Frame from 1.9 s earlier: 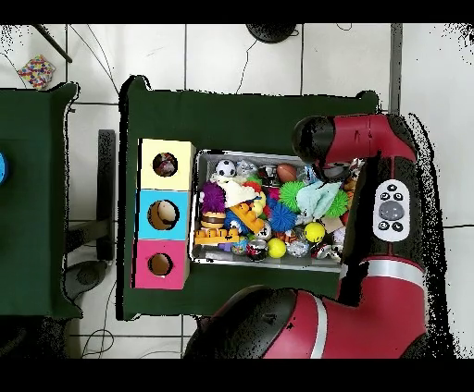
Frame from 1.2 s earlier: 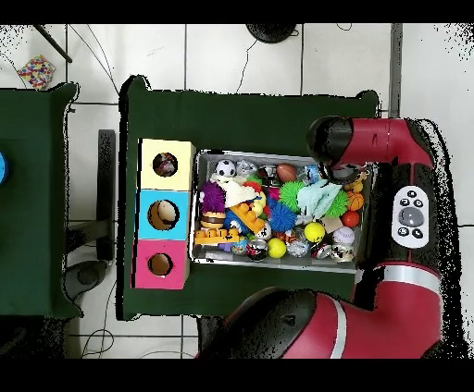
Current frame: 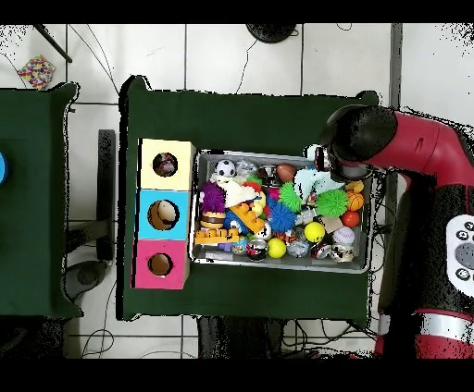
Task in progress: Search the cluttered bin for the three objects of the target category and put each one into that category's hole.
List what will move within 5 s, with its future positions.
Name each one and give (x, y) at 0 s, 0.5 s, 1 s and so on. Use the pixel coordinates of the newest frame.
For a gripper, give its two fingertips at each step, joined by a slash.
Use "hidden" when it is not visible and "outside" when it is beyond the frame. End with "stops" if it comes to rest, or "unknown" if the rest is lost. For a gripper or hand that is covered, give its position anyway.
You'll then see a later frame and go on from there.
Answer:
light blue cloth: (315, 182) (304, 179) (291, 176) (274, 178) (268, 187) (266, 200) stops
gripper: (338, 166)/(338, 166) (330, 165)/(330, 165) (314, 172)/(314, 172) (298, 177)/(298, 177) (290, 188)/(290, 188) (282, 202)/(282, 202) (271, 211)/(287, 211) (278, 213)/(294, 213) (301, 208)/(317, 208) (308, 200)/(325, 200) (305, 202)/(322, 202)

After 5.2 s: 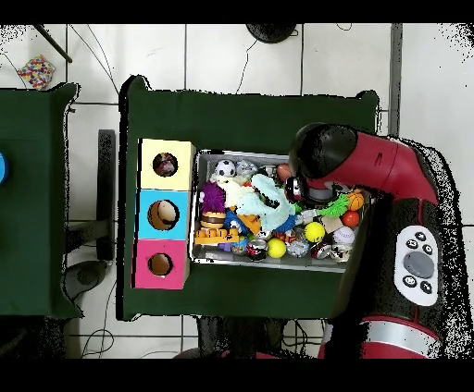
gripper: (303, 202)/(320, 202) (304, 199)/(320, 199) (303, 197)/(319, 197) (294, 185)/(310, 186) (289, 184)/(305, 187) (288, 186)/(304, 188) (289, 189)/(305, 191) (285, 194)/(299, 197) (276, 193)/(290, 197) (267, 200)/(280, 204) (261, 213)/(275, 215)

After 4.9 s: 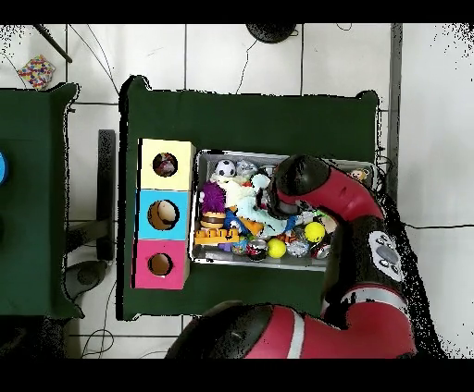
light blue cloth: (263, 209) (264, 212) (263, 213) (264, 214) (280, 221) (294, 221) (300, 218) (302, 217) (303, 219) stops
gripper: (262, 210)/(276, 213) (262, 214)/(276, 214) (273, 214)/(273, 214) (278, 213)/(278, 213) (294, 217)/(294, 217) (306, 215)/(306, 215) (314, 211)/(329, 209) (318, 211)/(333, 209) (306, 203)/(321, 203) (297, 197)/(312, 198) (283, 201)/(297, 204)

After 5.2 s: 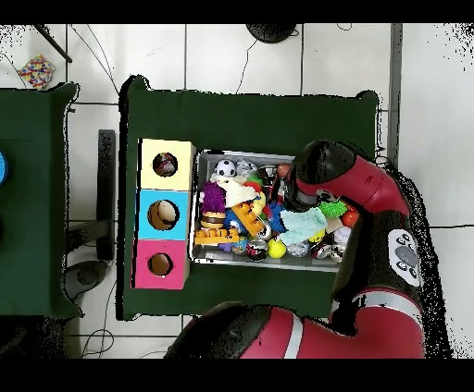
orange toy building block: (247, 220) (247, 220) (247, 220) (248, 219) (248, 219) (251, 215) (255, 211) (261, 207) (264, 203) hidden hidden
gripper: (277, 205)/(291, 209) (263, 218)/(277, 223) (243, 235)/(257, 240) (241, 233)/(254, 238) (241, 227)/(254, 233) (243, 223)/(255, 228) (246, 221)/(259, 225) (259, 220)/(273, 222) (265, 217)/(279, 218) (272, 215)/(286, 215) (283, 205)/(297, 204)

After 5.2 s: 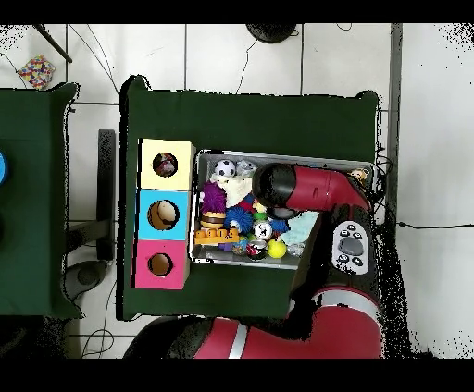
gripper: (285, 203)/(299, 202) (290, 200)/(304, 198) (292, 201)/(306, 200) (280, 210)/(295, 211) (266, 204)/(280, 207) (251, 209)/(265, 213) (239, 217)/(252, 223) (241, 231)/(254, 234) (267, 238)/(281, 239) (298, 228)/(312, 226) (305, 215)/(320, 214)

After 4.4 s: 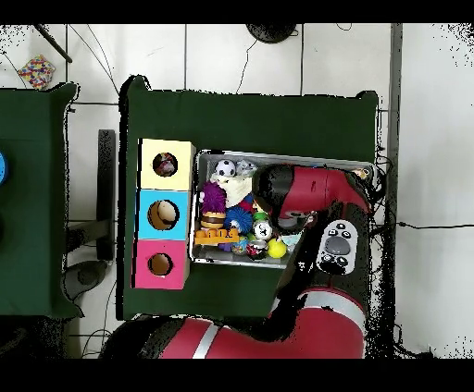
light blue cloth: (303, 229) (305, 227) (306, 226) (306, 226) (306, 226) (306, 226) (305, 226) (305, 225) (305, 224) (299, 219) (286, 210)
gripper: (295, 231)/(310, 229) (304, 217)/(319, 215) (305, 212)/(320, 211) (311, 204)/(326, 202) (311, 199)/(325, 197) (309, 206)/(323, 204) (306, 202)/(319, 202) (306, 202)/(306, 202) (305, 202)/(305, 202) (292, 196)/(292, 196) (273, 187)/(273, 187)

